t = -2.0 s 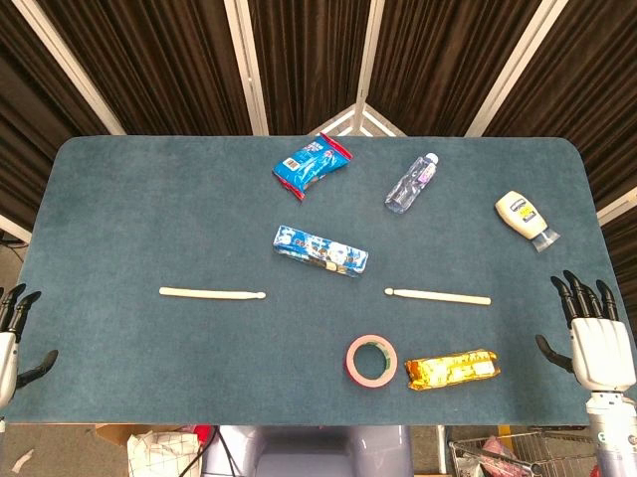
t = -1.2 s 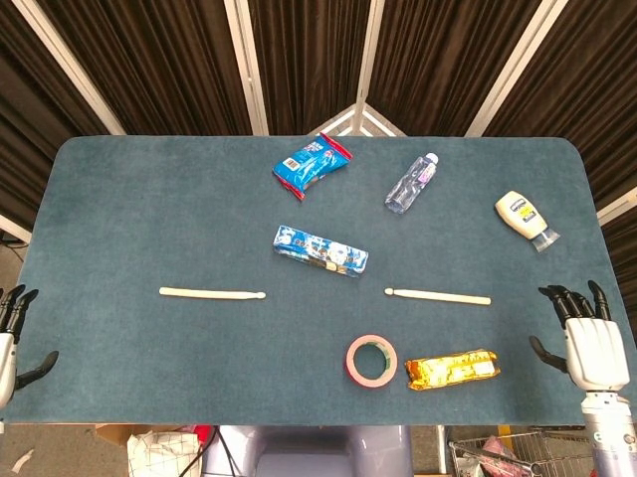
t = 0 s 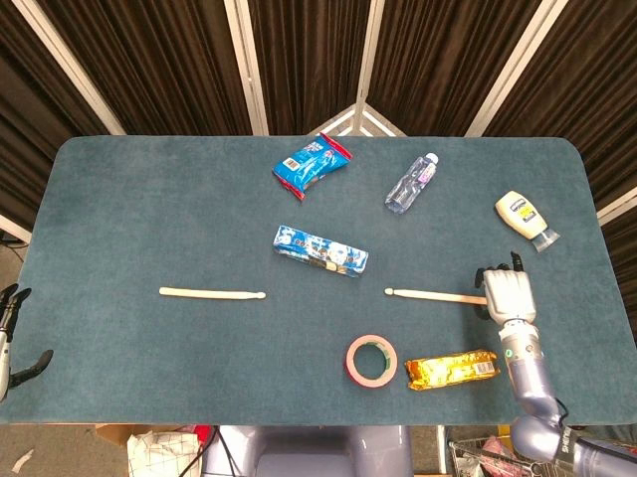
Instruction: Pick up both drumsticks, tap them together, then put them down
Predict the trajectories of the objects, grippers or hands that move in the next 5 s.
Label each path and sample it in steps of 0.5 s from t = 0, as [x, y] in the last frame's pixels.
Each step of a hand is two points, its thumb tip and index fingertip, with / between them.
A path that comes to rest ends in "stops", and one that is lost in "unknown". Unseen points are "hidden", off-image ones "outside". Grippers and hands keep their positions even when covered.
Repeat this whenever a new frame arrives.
wooden drumstick: [438, 296] [438, 296] [438, 296] [438, 296] [438, 296] [438, 296] [434, 295] [429, 292] [419, 289] [421, 279] [424, 271]
left robot hand: [51, 352]/[30, 290] [52, 351]/[31, 290] [53, 351]/[32, 289] [55, 351]/[35, 290] [55, 352]/[36, 290] [54, 352]/[35, 291] [55, 352]/[36, 291] [55, 353]/[37, 292] [56, 352]/[38, 292] [63, 347]/[48, 287] [82, 332]/[74, 275]
right robot hand: [476, 306]/[477, 286] [464, 308]/[466, 290] [463, 303]/[463, 288] [463, 304]/[464, 292] [462, 304]/[462, 292] [462, 304]/[462, 293] [458, 305]/[458, 294] [454, 303]/[453, 292] [443, 299]/[443, 288] [442, 290]/[444, 279] [445, 281]/[447, 269]

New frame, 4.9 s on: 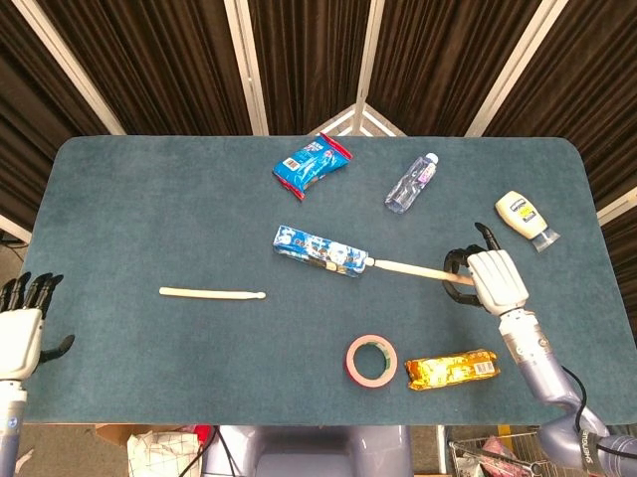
wooden drumstick: [424, 272] [424, 265] [429, 262] [434, 261] [438, 260] [440, 259] [442, 258] [444, 258] [447, 258] stops
left robot hand: [73, 337]/[63, 277] [118, 310]/[121, 264] [154, 303]/[158, 273] [172, 302]/[176, 275] [186, 301]/[190, 283] [188, 303]/[190, 288] [185, 303]/[187, 290] [186, 303]/[189, 290] stops
right robot hand: [445, 282]/[447, 270] [444, 276]/[447, 264] [451, 274]/[454, 262] [455, 274]/[458, 262] [458, 272]/[462, 261] [461, 271]/[464, 260] [463, 270]/[466, 259] [464, 270]/[468, 259] [467, 270]/[470, 259] stops

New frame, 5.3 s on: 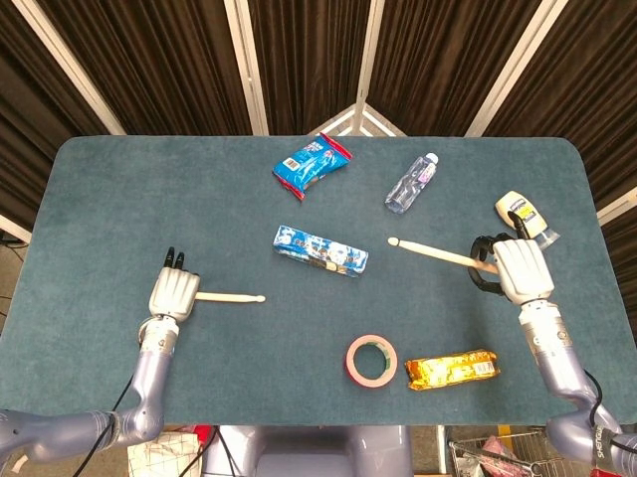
wooden drumstick: [212, 296] [212, 297] [212, 297] [211, 299] [209, 301] [211, 296] [213, 286] [215, 274] [217, 264] [223, 262] [230, 259]
left robot hand: [188, 302]/[192, 290] [189, 302]/[193, 291] [189, 302]/[193, 291] [188, 302]/[192, 292] [187, 302]/[191, 292] [187, 297]/[190, 287] [187, 290]/[190, 280] [188, 282]/[189, 273] [191, 275]/[190, 266] [198, 273]/[196, 264] [208, 272]/[205, 262]

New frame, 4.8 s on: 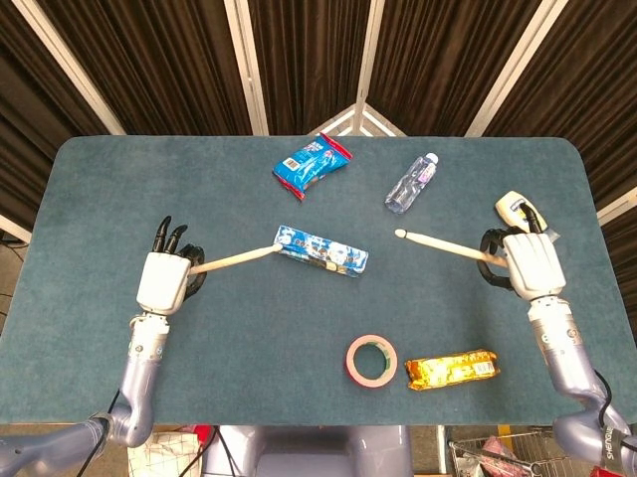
wooden drumstick: [228, 261] [233, 256] [242, 246] [265, 245] [292, 251] [308, 250] [312, 247] [315, 250] [306, 249] [278, 260] [214, 278]
wooden drumstick: [456, 248] [452, 247] [443, 233] [412, 221] [377, 224] [355, 231] [347, 234] [340, 235] [346, 234] [373, 238] [418, 260]
left robot hand: [203, 272]/[201, 263] [213, 272]/[209, 261] [224, 262]/[218, 251] [247, 261]/[241, 250] [273, 268]/[268, 257] [288, 266]/[283, 255] [290, 262]/[285, 251] [294, 265]/[289, 253] [285, 263]/[280, 251] [256, 271]/[252, 259] [185, 287]/[183, 276]
right robot hand: [479, 261]/[482, 250] [475, 259]/[478, 249] [468, 246]/[471, 235] [437, 235]/[440, 224] [403, 237]/[405, 226] [384, 243]/[385, 231] [378, 246]/[379, 235] [371, 248]/[372, 236] [378, 247]/[379, 235] [404, 250]/[405, 239] [447, 270]/[447, 258]

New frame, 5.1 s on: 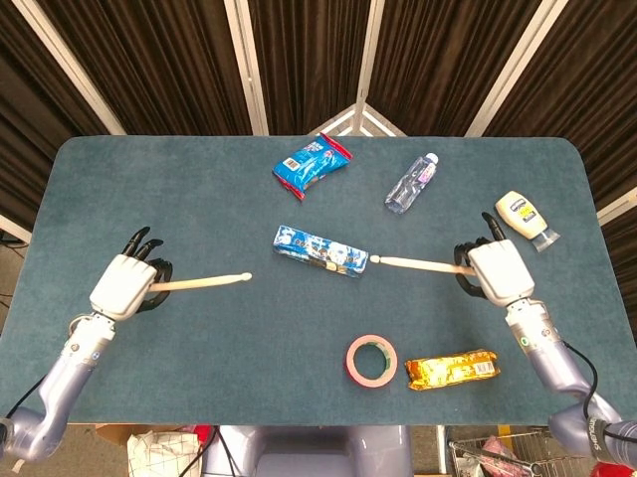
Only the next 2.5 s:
wooden drumstick: [197, 283] [194, 295] [201, 307] stops
wooden drumstick: [430, 265] [430, 289] [426, 297] [428, 309] stops
left robot hand: [166, 291]/[165, 280] [165, 300]/[165, 291] [171, 300]/[174, 290] [170, 302]/[182, 279] [140, 313]/[145, 272] [97, 347]/[97, 301]
right robot hand: [458, 275]/[458, 263] [458, 297]/[457, 285] [453, 302]/[451, 290] [460, 305]/[449, 265] [467, 308]/[462, 251] [516, 326]/[520, 267]

